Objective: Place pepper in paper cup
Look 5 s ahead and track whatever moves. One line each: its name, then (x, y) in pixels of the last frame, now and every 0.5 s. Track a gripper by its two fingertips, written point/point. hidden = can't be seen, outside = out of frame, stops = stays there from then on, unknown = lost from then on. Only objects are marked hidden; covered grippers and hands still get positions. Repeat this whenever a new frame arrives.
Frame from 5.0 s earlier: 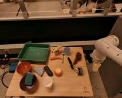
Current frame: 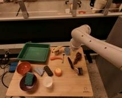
robot's right gripper: (72, 58)/(69, 46) (71, 58)/(68, 46) (69, 58)/(67, 46) (68, 58)/(66, 46) (67, 58)/(65, 46) (66, 58)/(64, 46) (66, 58)/(64, 46) (65, 58)/(63, 46) (65, 58)/(62, 47) stops

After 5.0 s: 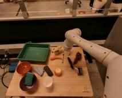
robot's right gripper: (65, 58)/(62, 47) (64, 58)/(62, 47) (64, 58)/(61, 47) (63, 58)/(60, 48) (62, 58)/(59, 48) (61, 58)/(58, 48) (60, 58)/(57, 48) (60, 58)/(57, 48) (60, 58)/(57, 48) (60, 58)/(56, 48) (59, 58)/(56, 48)

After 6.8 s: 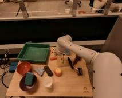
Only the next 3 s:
robot's right gripper: (58, 62)/(54, 52) (58, 63)/(54, 53) (57, 63)/(53, 54) (56, 63)/(53, 55) (55, 62)/(53, 56) (55, 62)/(53, 56) (54, 62)/(52, 57)

